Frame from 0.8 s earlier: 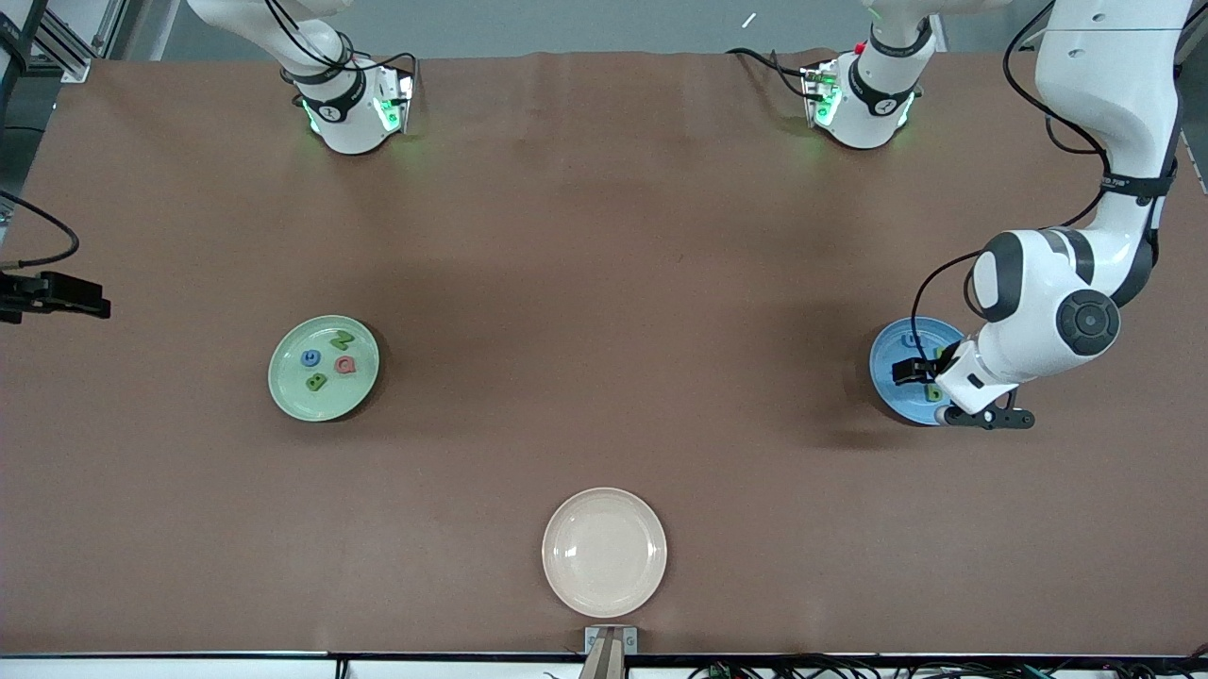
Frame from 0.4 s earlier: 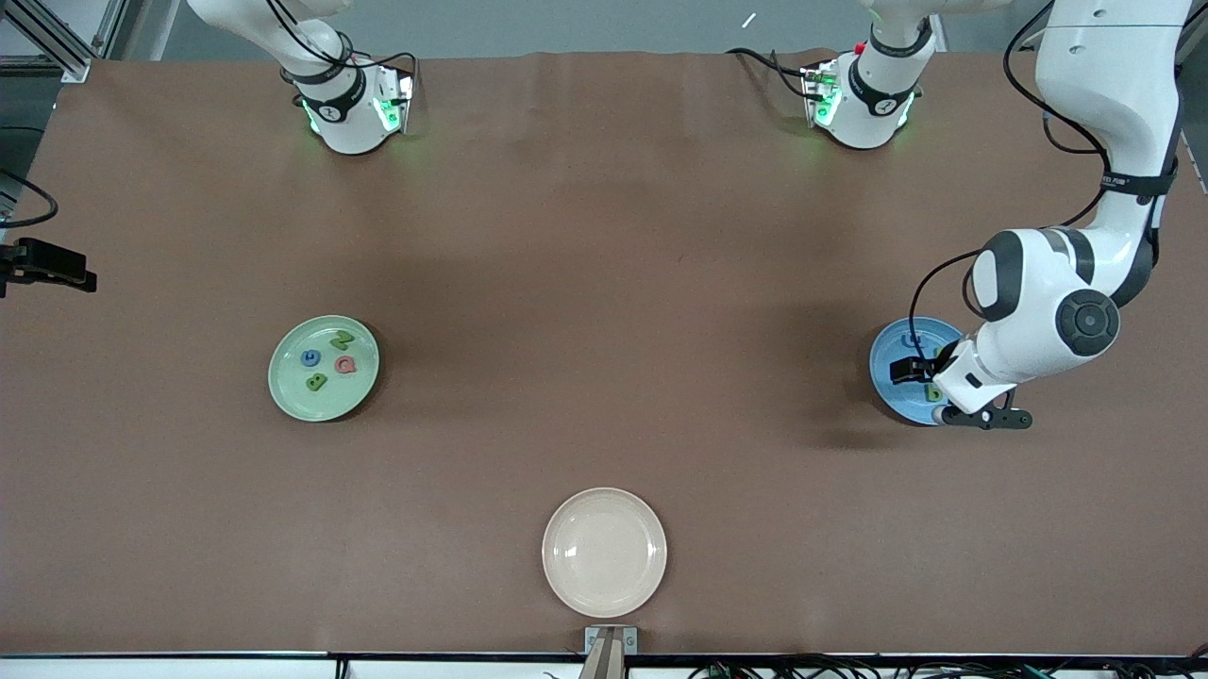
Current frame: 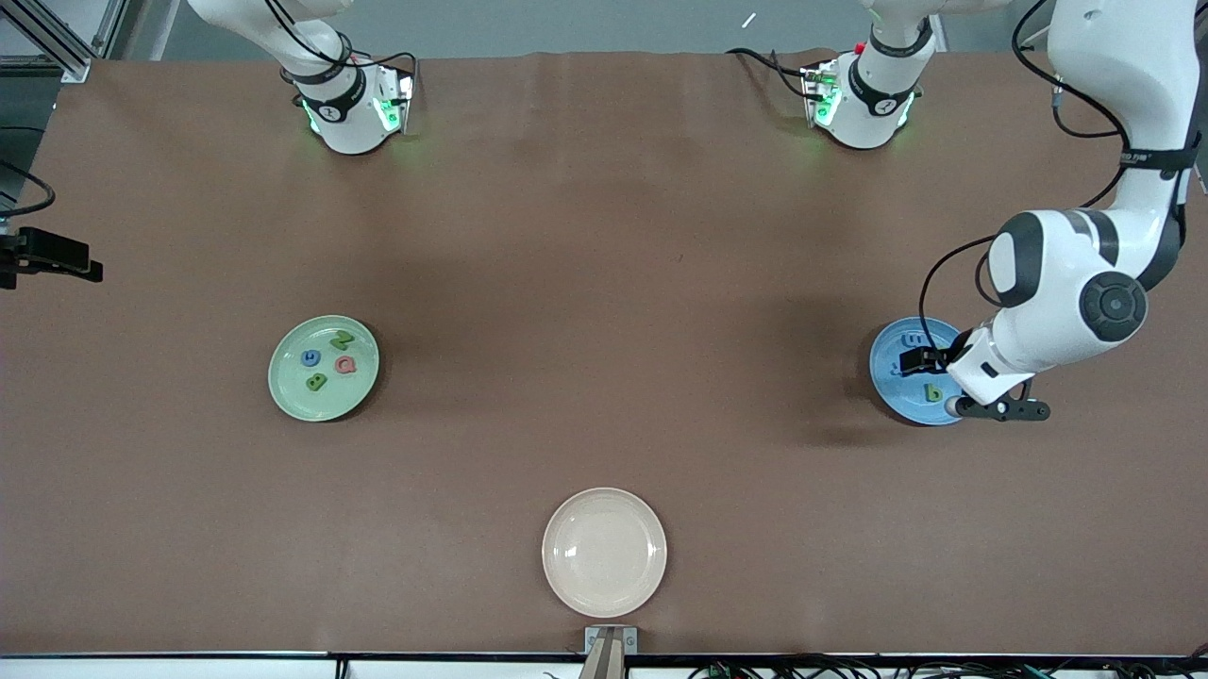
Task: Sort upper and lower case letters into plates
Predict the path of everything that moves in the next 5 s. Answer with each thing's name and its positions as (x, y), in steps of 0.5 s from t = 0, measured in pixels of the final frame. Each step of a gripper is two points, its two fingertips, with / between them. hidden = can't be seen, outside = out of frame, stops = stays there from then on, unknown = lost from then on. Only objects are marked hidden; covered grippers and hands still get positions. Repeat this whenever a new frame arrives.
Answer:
robot's left gripper: (907, 372)/(960, 375) (944, 336)/(1004, 339) (985, 310)/(1054, 313) (1041, 284)/(1120, 286) (1044, 250)/(1127, 253) (1068, 250)/(1151, 251) (1071, 249)/(1155, 250) (1070, 248)/(1154, 249) (1063, 240)/(1145, 241) stops
robot's right gripper: (20, 281)/(99, 274) (26, 275)/(102, 269) (19, 271)/(96, 266) (10, 267)/(86, 262) (18, 257)/(94, 250) (34, 236)/(106, 229) (50, 217)/(121, 207) (50, 207)/(122, 197) (53, 209)/(124, 199) (69, 214)/(143, 202) (68, 213)/(142, 206)

